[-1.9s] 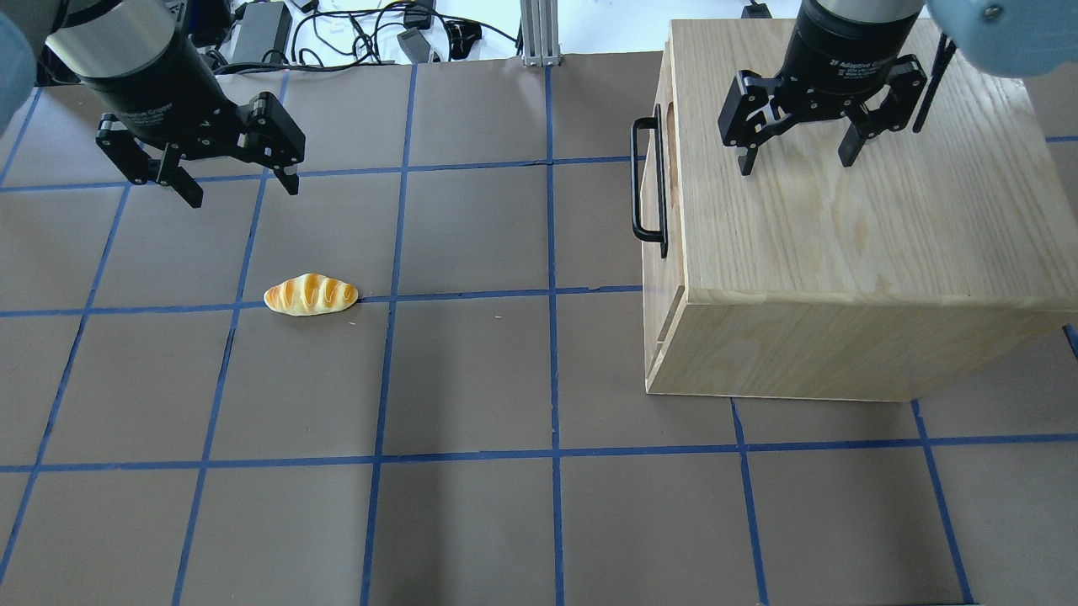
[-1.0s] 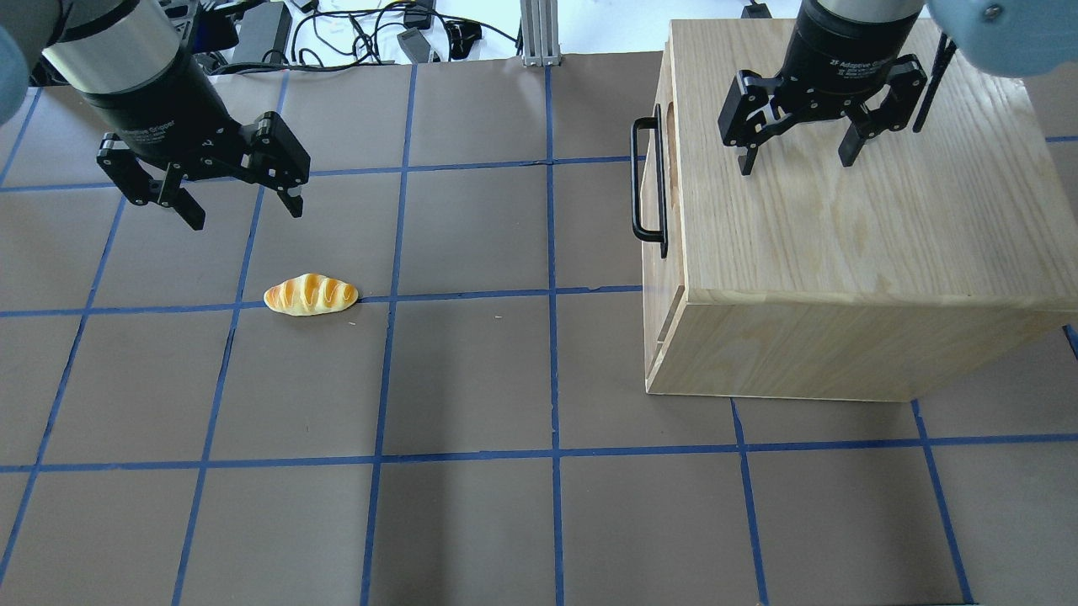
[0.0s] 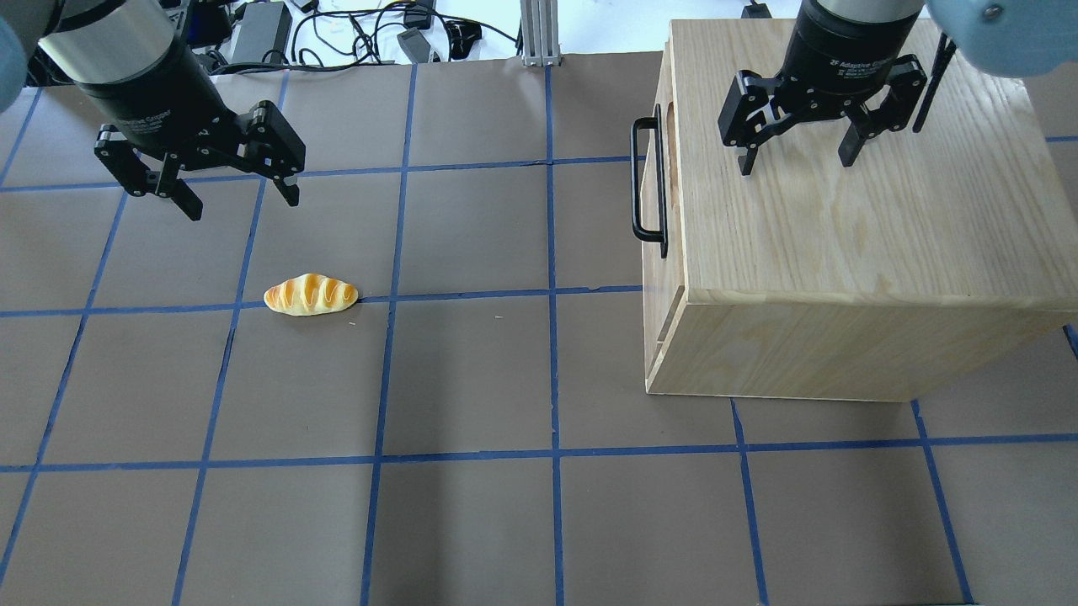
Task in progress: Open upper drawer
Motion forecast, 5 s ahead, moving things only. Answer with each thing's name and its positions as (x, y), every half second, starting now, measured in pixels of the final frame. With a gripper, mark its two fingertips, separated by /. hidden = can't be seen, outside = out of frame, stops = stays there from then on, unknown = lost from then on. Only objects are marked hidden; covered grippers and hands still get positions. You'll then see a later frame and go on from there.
robot's left gripper: (203, 213)/(293, 200) (215, 207)/(304, 195) (305, 194)/(386, 178) (403, 188)/(480, 171) (470, 187)/(546, 167) (518, 192)/(592, 173) (535, 195)/(609, 177) (564, 200)/(637, 180) (571, 203)/(645, 184) stops

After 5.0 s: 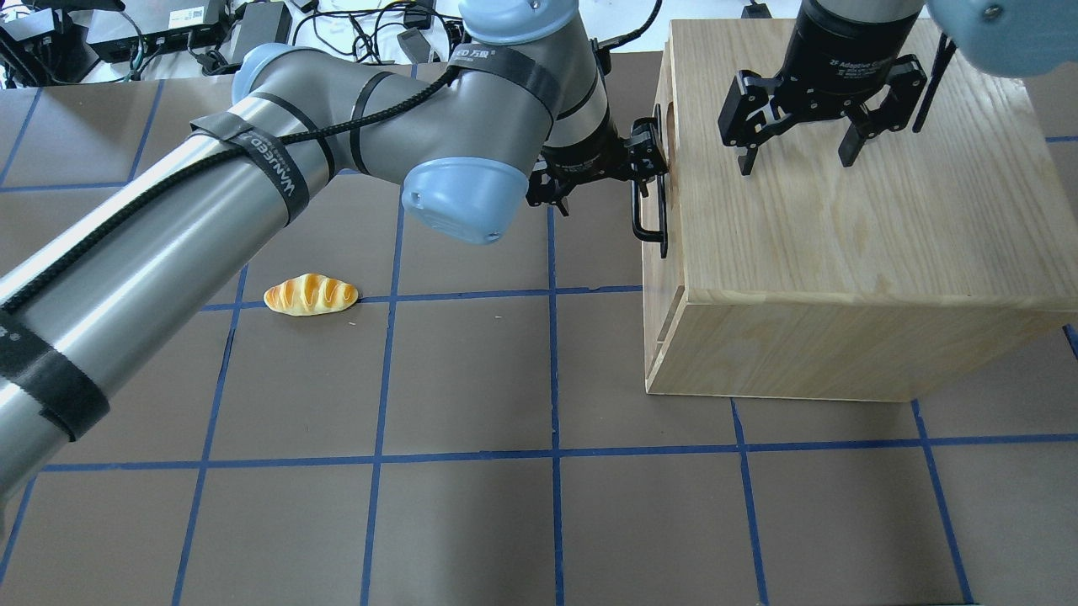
wooden drawer with black handle: (815, 185) (803, 185) (790, 185) (776, 185) (762, 185) (750, 185) (741, 185) (728, 185) (712, 185) (697, 185) (674, 185)
robot's left gripper: (568, 208)/(639, 191) (555, 201)/(626, 186) (546, 194)/(618, 179) (528, 183)/(600, 168) (516, 178)/(587, 166) (504, 175)/(575, 163) (499, 172)/(570, 162) (480, 163)/(550, 156) (469, 158)/(539, 153) (460, 153)/(529, 151) (435, 144)/(503, 142)

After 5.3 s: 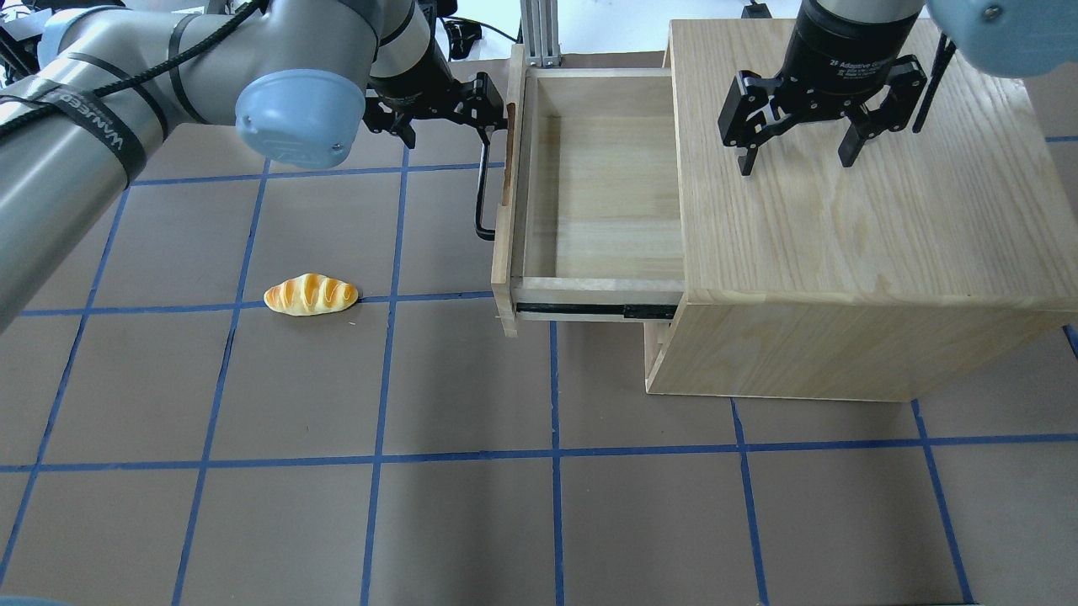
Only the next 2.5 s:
robot's left gripper: (415, 140)/(485, 137) (408, 142)/(479, 137) (339, 115)/(417, 106) (235, 117)/(321, 102) (195, 163)/(282, 148) (205, 175)/(291, 165)

